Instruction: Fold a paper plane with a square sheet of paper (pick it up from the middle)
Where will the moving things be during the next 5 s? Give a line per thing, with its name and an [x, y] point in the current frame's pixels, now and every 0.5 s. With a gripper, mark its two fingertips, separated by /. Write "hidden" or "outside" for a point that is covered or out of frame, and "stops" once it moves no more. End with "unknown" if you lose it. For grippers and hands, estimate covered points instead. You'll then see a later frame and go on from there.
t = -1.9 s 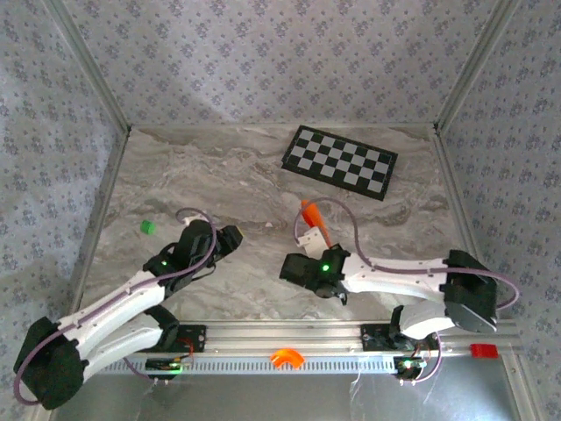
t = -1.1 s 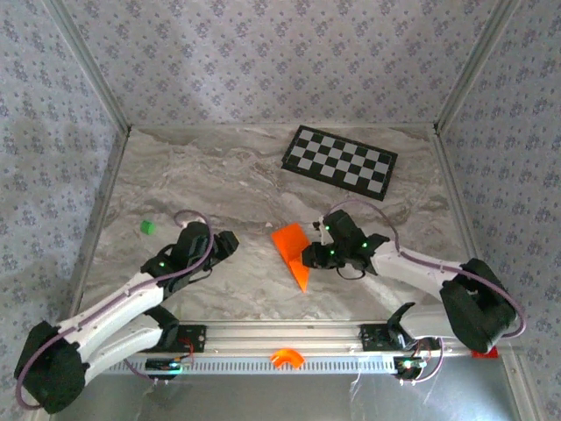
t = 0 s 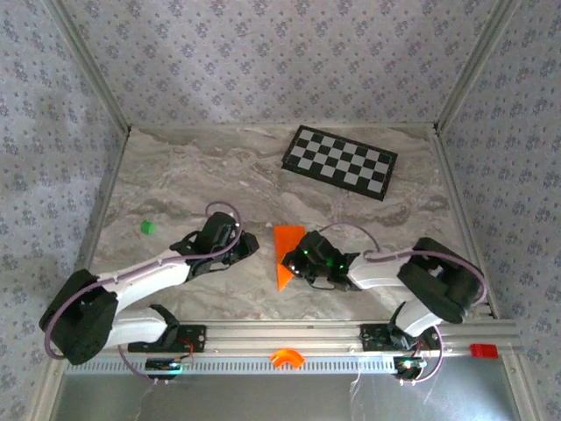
robot's left gripper: [253, 245]/[257, 243] [277, 237]/[279, 236] [280, 242]/[281, 242] [283, 246]/[283, 246] [284, 248]/[284, 248] [284, 248]/[284, 248] [285, 249]/[286, 249] [285, 249]/[286, 249] [283, 249]/[286, 248] [274, 244]/[279, 242] [272, 240]/[276, 239]
robot's right gripper: [284, 262]/[284, 262] [319, 247]/[324, 252] [310, 258]/[316, 262] [307, 257]/[314, 262] [304, 258]/[311, 263] [302, 252]/[307, 256] [299, 248]/[303, 252] [299, 245]/[301, 247] [302, 249]/[302, 249] [305, 252]/[305, 252] [308, 246]/[308, 247]

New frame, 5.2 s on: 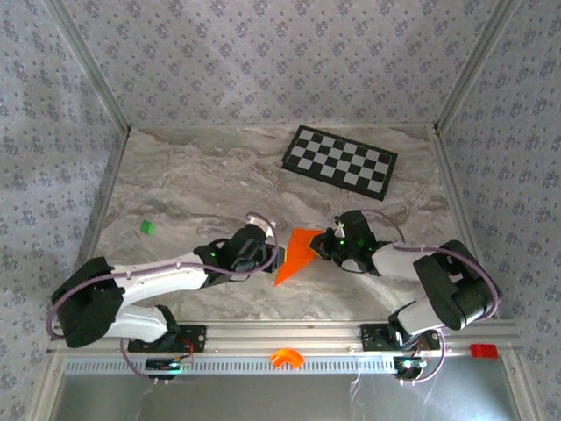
robot's left gripper: [275, 251]/[283, 252] [293, 265]/[302, 273] [290, 269]/[297, 276] [287, 268]/[292, 272] [288, 269]/[291, 272] [288, 269]/[290, 270] [288, 268]/[289, 270] [289, 269]/[289, 269] [286, 269]/[286, 270] [288, 267]/[290, 268] [288, 267]/[291, 268]
robot's right gripper: [309, 246]/[310, 246] [310, 246]/[310, 247] [310, 246]/[310, 246] [309, 246]/[309, 246] [309, 246]/[309, 246] [309, 245]/[309, 246] [309, 246]/[309, 246] [309, 246]/[310, 246] [319, 239]/[325, 245] [323, 242]/[331, 249] [309, 240]/[318, 249]

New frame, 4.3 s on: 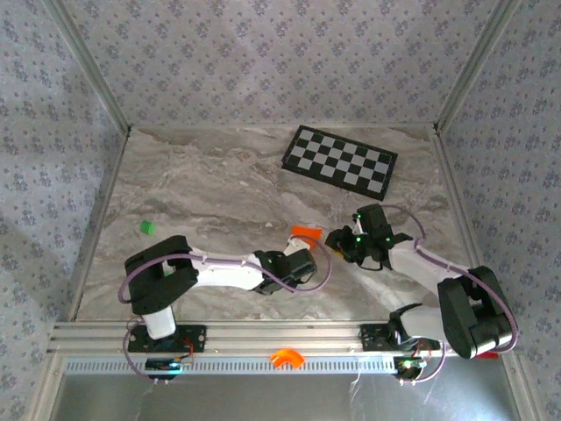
robot's right gripper: [327, 243]/[333, 249] [314, 237]/[322, 246] [309, 246]/[312, 248] [309, 245]/[312, 248] [310, 247]/[310, 247] [308, 245]/[309, 245] [308, 245]/[309, 245] [308, 245]/[309, 245] [314, 240]/[320, 247] [328, 244]/[335, 251] [333, 251]/[340, 256]

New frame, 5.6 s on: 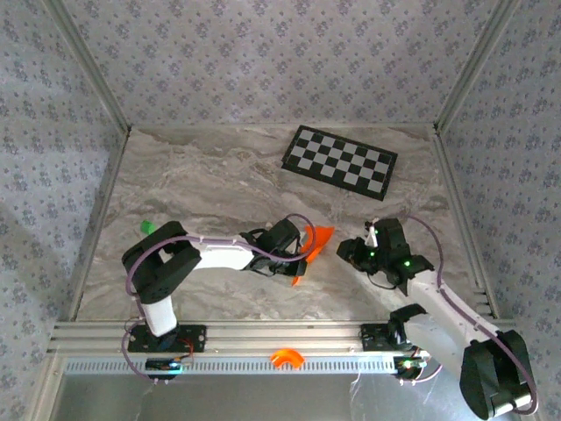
robot's right gripper: [337, 250]/[342, 254] [336, 255]/[341, 258] [336, 255]/[341, 259] [335, 253]/[340, 257] [334, 251]/[338, 254] [334, 250]/[338, 254] [334, 250]/[339, 253] [334, 248]/[338, 252] [335, 249]/[340, 252] [338, 245]/[342, 249] [341, 237]/[345, 240]

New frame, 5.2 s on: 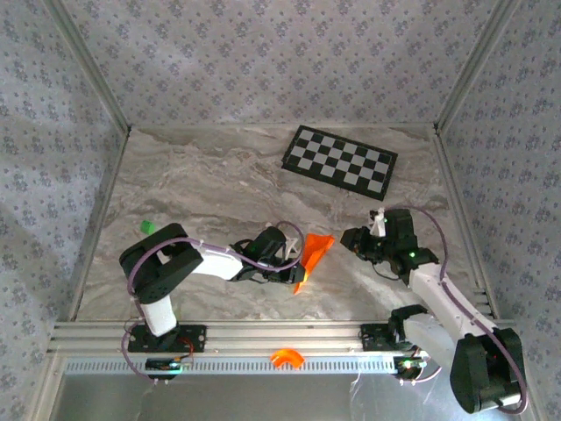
robot's right gripper: [340, 239]/[344, 242] [332, 245]/[335, 248] [316, 257]/[316, 257] [315, 253]/[316, 253] [315, 250]/[316, 250] [314, 252]/[314, 252] [313, 255]/[313, 255] stops

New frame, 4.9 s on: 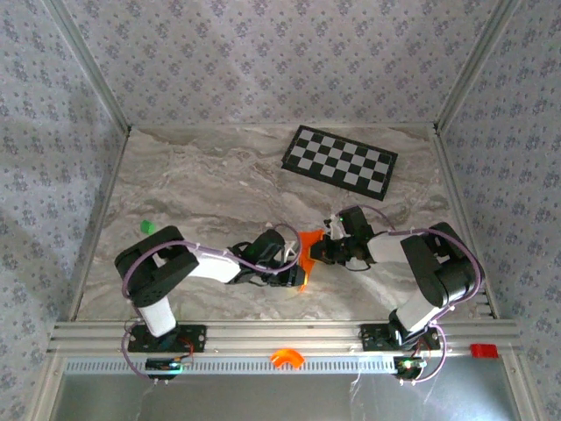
robot's left gripper: [303, 281]/[306, 281] [306, 261]/[306, 261] [313, 270]/[313, 270] [313, 270]/[314, 270] [309, 279]/[309, 279] [299, 296]/[300, 296] [303, 266]/[303, 266] [304, 265]/[305, 265] [300, 268]/[301, 268] stops
robot's right gripper: [309, 256]/[309, 256] [309, 256]/[309, 256] [308, 256]/[308, 256] [308, 256]/[308, 256] [308, 256]/[308, 256] [308, 256]/[308, 256] [307, 255]/[307, 255] [306, 255]/[306, 255] [316, 241]/[317, 241] [307, 254]/[307, 254] [314, 242]/[315, 242]

